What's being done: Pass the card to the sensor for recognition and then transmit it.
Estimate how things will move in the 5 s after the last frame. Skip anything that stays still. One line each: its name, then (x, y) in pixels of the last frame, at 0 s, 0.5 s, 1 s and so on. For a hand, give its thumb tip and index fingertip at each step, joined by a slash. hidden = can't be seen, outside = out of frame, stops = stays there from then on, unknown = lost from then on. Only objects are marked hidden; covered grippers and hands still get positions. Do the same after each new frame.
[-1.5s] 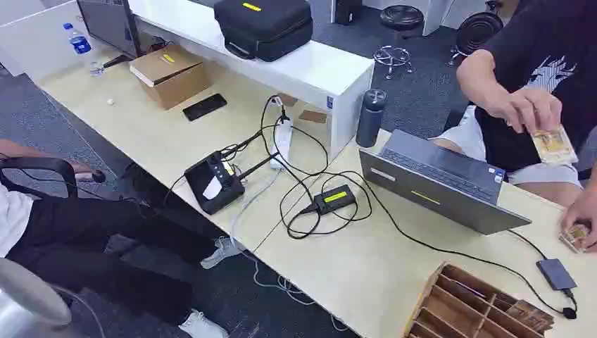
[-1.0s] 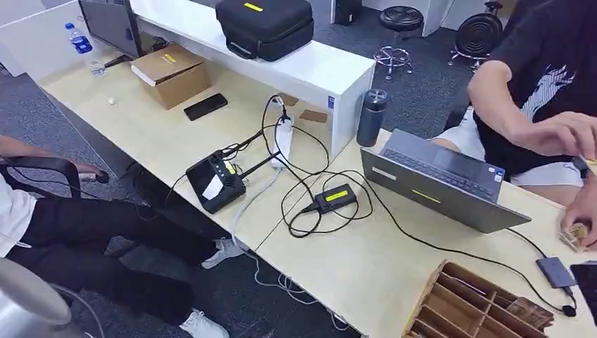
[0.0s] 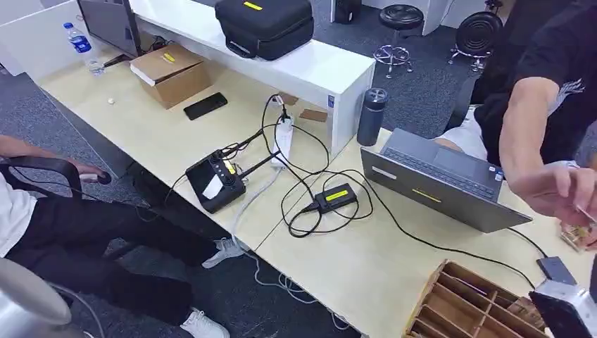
brown divided cardboard box: (474, 312) (474, 312) (474, 312) (474, 312) (474, 312) (474, 312) (474, 312) (469, 309) (470, 304) (478, 300) (486, 297)
left hand: (572, 217)/(593, 213) outside outside outside (522, 295)/(508, 305) (521, 296)/(505, 308) (547, 318)/(544, 326) (549, 293)/(546, 303) (537, 266)/(531, 280) (536, 264)/(533, 279) (535, 262)/(535, 278)

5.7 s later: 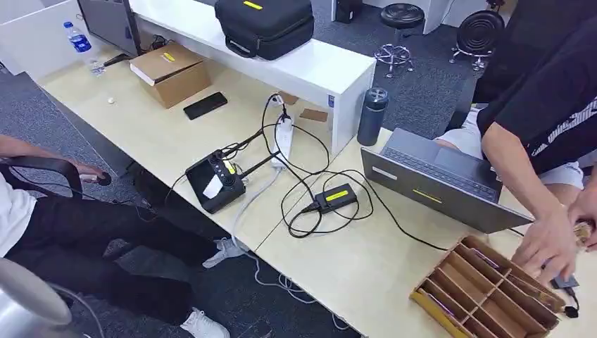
left hand: (524, 248)/(515, 263) (580, 248)/(593, 271) (574, 240)/(586, 263) (569, 233)/(578, 256) (563, 220)/(571, 242) (558, 202)/(566, 221) (552, 183)/(560, 199) (503, 129)/(503, 141) (477, 109)/(471, 122) stops
right hand: (570, 225)/(587, 246) outside outside outside (583, 218)/(596, 222) (582, 216)/(596, 218) (580, 213)/(595, 213) outside outside outside outside

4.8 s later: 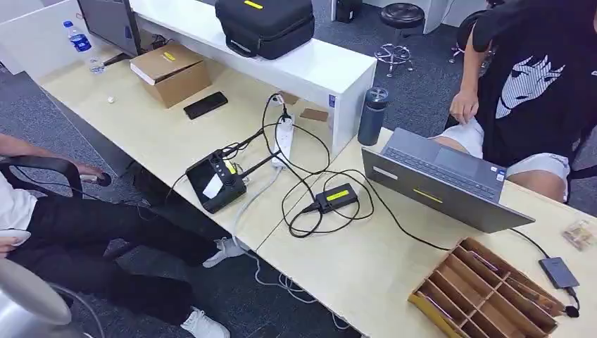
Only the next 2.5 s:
left hand: (476, 106)/(467, 120) (476, 108)/(469, 121) (512, 127)/(512, 142) (545, 157)/(552, 169) (560, 184)/(569, 192) (576, 211)/(587, 216)

